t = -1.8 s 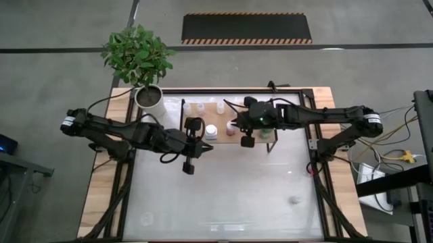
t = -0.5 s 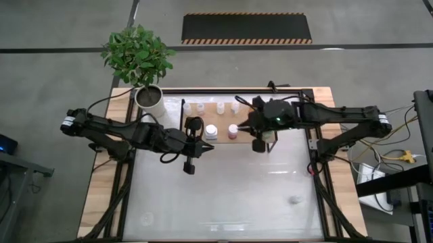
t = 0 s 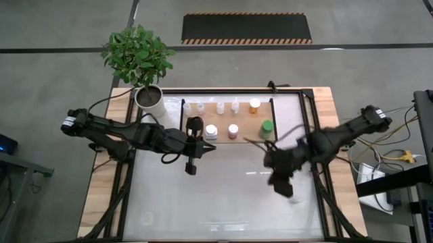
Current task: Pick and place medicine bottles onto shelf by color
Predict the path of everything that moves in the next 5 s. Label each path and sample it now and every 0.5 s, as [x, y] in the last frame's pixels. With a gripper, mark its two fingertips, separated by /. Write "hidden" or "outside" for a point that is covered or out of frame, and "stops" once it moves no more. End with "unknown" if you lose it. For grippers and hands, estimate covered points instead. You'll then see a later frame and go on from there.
robot's right gripper: [267, 183]/[267, 181] [302, 201]/[304, 200] [298, 201]/[308, 197] [294, 203]/[305, 198] [295, 201]/[303, 198] [296, 204]/[300, 201] [277, 208]/[280, 203] [258, 171]/[258, 164] [244, 137]/[244, 130] [246, 127]/[246, 121] [249, 133]/[249, 127]

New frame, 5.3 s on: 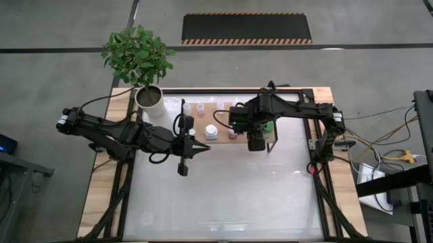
robot's left gripper: [210, 148]/[210, 148] [210, 148]/[210, 148] [210, 148]/[210, 148] [210, 148]/[210, 148] [210, 148]/[210, 148] [204, 161]/[204, 161] [185, 164]/[185, 164] [171, 152]/[171, 152] [164, 138]/[164, 138] [161, 136]/[161, 136] [165, 140]/[165, 140]
robot's right gripper: [251, 135]/[250, 129] [250, 136]/[249, 129] [249, 136]/[249, 129] [249, 136]/[249, 128] [248, 136]/[248, 128] [246, 142]/[245, 134] [250, 162]/[248, 156] [260, 153]/[259, 150] [272, 140]/[272, 138] [279, 140]/[279, 138] [277, 143]/[277, 141]

